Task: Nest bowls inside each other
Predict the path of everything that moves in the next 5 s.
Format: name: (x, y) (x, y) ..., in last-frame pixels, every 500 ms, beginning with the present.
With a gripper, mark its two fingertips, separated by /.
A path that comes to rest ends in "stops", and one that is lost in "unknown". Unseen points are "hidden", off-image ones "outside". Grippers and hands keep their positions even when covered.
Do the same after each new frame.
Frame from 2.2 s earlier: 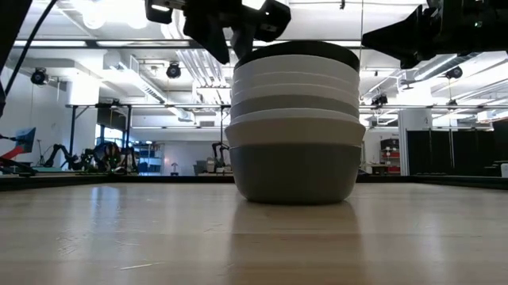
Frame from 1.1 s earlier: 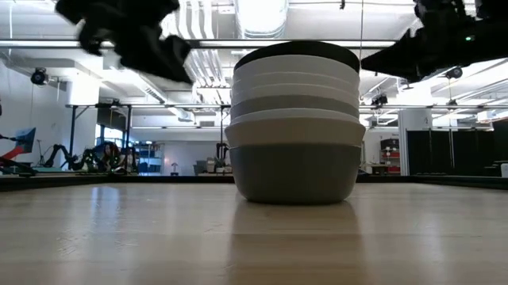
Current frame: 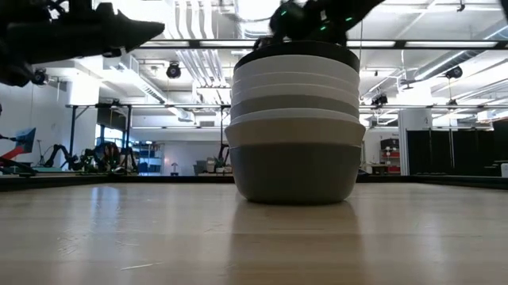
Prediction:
white bowl: hidden hidden hidden hidden (329, 82) (333, 55) (320, 17) (302, 19) (291, 30) (294, 44) (293, 58)
robot's left gripper: (159, 26)/(162, 24) (145, 36)/(149, 35) (146, 39)/(150, 39) (146, 39)/(149, 38) (148, 42)/(151, 41) (150, 42)/(153, 42) (149, 33)/(151, 31) stops
robot's right gripper: (255, 111)/(255, 112) (251, 155)/(253, 154) (267, 164)/(268, 164) (269, 145)/(269, 145) (293, 80)/(293, 80) (339, 51)/(339, 51) outside outside (324, 16)/(324, 16) (324, 31)/(324, 31) (320, 50)/(320, 50)

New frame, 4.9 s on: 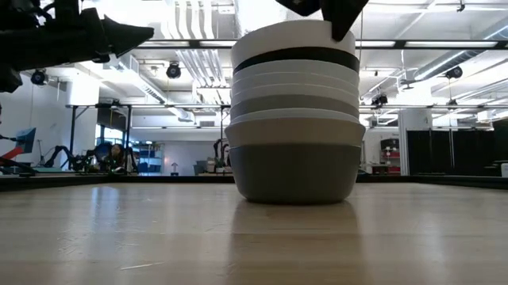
robot's left gripper: (149, 31)/(151, 29) (149, 29)/(150, 27) (149, 30)/(150, 27) (149, 28)/(150, 26) (149, 24)/(149, 21) outside outside (129, 56)/(129, 56) (131, 74)/(131, 74) (133, 85)/(133, 85) (134, 93)/(134, 93)
robot's right gripper: (320, 45)/(320, 45) (321, 58)/(321, 58) (317, 53)/(312, 56) (329, 20)/(319, 28) outside outside outside (399, 15)/(399, 15) (386, 56)/(386, 56) (388, 89)/(388, 89) (387, 91)/(387, 91)

